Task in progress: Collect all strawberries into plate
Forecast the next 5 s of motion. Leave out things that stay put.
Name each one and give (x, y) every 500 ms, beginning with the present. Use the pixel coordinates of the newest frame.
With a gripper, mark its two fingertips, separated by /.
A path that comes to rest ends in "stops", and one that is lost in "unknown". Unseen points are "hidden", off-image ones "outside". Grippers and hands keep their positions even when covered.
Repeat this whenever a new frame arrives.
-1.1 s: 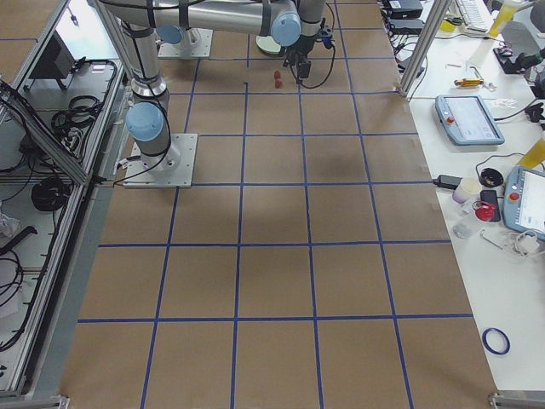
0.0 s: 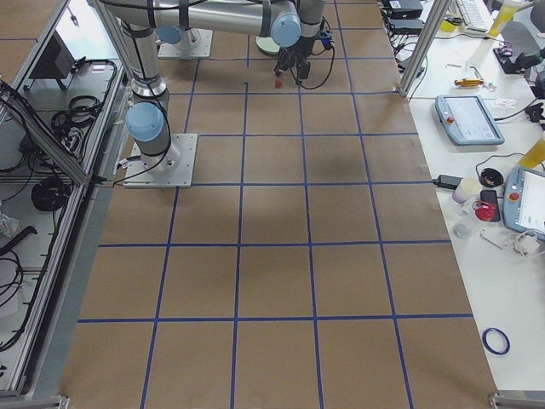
robot's left gripper: (275, 70)/(276, 74) (284, 52)/(285, 55) (281, 39)/(280, 42) (278, 36)/(277, 42) (285, 34)/(285, 45) (284, 49)/(288, 59) (280, 66)/(287, 75) (276, 76)/(282, 85) (278, 77)/(280, 81) (285, 54)/(285, 58) (283, 33)/(282, 36)

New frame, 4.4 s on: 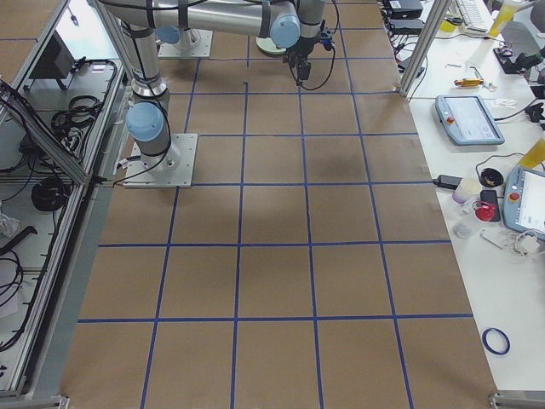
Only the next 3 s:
robot's left gripper: (284, 57)/(285, 62) (283, 34)/(282, 38) (280, 29)/(278, 33) (293, 21)/(291, 31) outside/(306, 9) outside/(293, 0) outside/(289, 0)

